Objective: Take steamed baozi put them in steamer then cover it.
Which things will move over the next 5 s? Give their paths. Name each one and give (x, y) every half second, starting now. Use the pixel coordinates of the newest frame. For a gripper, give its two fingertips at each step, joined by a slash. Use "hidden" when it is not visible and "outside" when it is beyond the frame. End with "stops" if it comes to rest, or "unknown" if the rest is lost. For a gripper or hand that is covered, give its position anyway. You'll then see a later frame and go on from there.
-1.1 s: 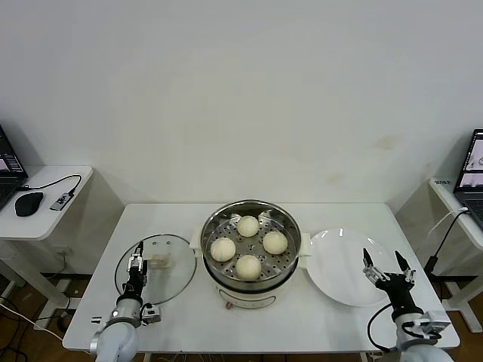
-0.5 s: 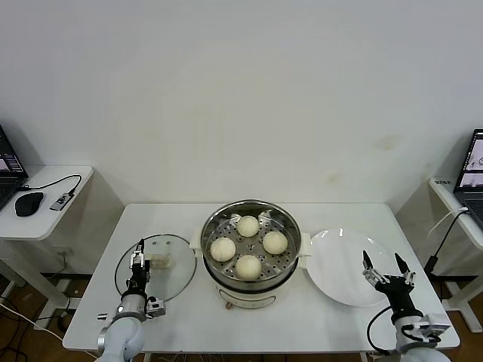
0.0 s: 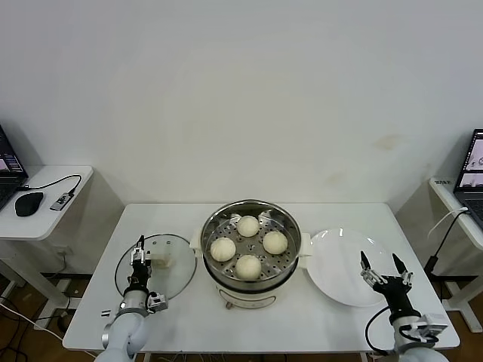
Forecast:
glass lid with cream handle: (156, 268) (155, 269) (153, 270) (141, 267) (121, 260) (152, 245) (192, 228) (240, 223) (250, 227) (250, 233) (251, 238)
robot's left gripper: (145, 235)/(151, 251) (148, 246)/(150, 252) (149, 251)/(149, 253) (135, 245)/(136, 247) (113, 238)/(114, 240) (128, 217)/(129, 218) (178, 204)/(180, 206) (228, 194)/(229, 196) (249, 203)/(250, 205) (249, 212)/(249, 214) (245, 214)/(245, 216)

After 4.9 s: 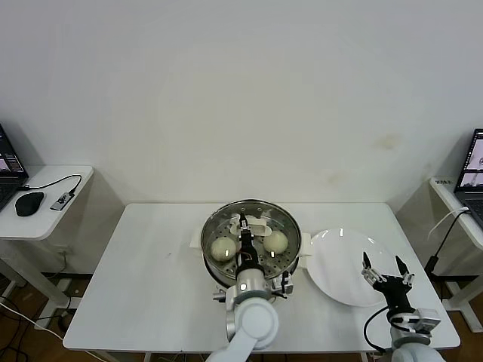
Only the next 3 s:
robot's left gripper: (245, 213)/(246, 215) (245, 215)/(245, 217) (247, 214)/(248, 217) (250, 210)/(254, 227) (227, 210)/(239, 232) (154, 237)/(183, 251) (143, 278)/(177, 284)
robot's right gripper: (396, 258)/(366, 253) (397, 259)/(367, 254) (398, 259)/(368, 254) (399, 259)/(369, 254) (395, 260)/(365, 257) (373, 276)/(343, 275) (368, 288)/(337, 290)

